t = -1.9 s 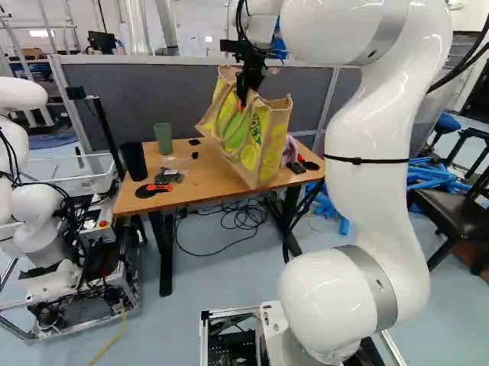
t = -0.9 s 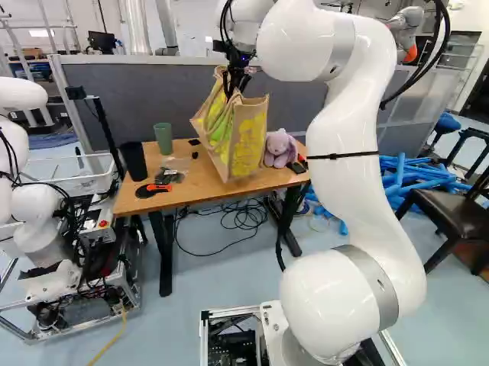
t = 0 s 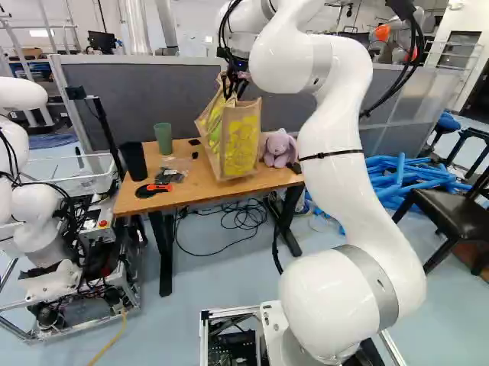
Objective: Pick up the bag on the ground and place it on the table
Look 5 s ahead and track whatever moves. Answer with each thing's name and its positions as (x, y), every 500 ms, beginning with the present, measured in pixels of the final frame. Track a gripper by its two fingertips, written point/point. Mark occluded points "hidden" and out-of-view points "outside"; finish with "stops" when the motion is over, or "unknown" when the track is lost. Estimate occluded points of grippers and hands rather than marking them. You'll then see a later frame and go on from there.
yellow-printed burlap tote bag: (230, 130) (231, 139) (232, 146) stops
robot's right gripper: (228, 112)/(229, 112) (228, 122)/(229, 122) (228, 129)/(229, 130) (228, 130)/(229, 130) (222, 129)/(236, 130) (215, 124)/(243, 128) (215, 119)/(244, 122) (217, 112)/(246, 114) (217, 104)/(247, 107) (217, 97)/(248, 100) (217, 94)/(248, 97)

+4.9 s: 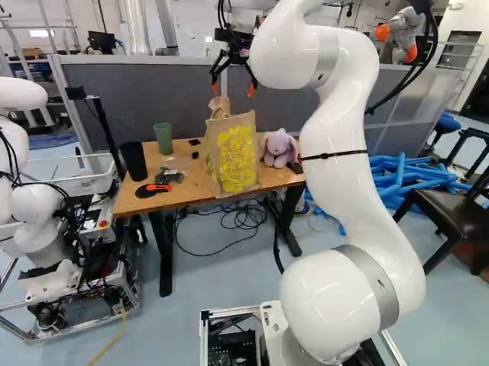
yellow-printed burlap tote bag: (231, 149) (229, 146) (228, 140) (226, 135) (224, 129) (223, 125) stops

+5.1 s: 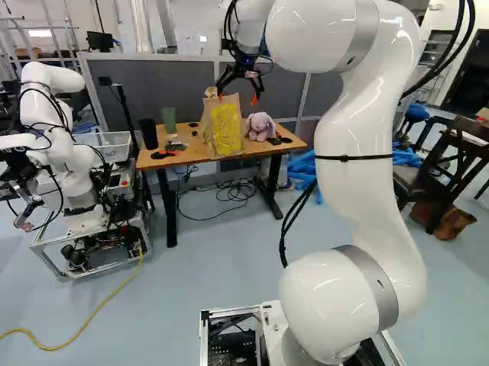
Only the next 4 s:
robot's right gripper: (222, 102)/(251, 105) (226, 109)/(255, 111) (231, 118)/(259, 120) (237, 128)/(266, 129) (242, 139)/(272, 139) (247, 149)/(277, 148) (250, 157)/(282, 156) (252, 162)/(285, 161) (253, 164)/(286, 163)

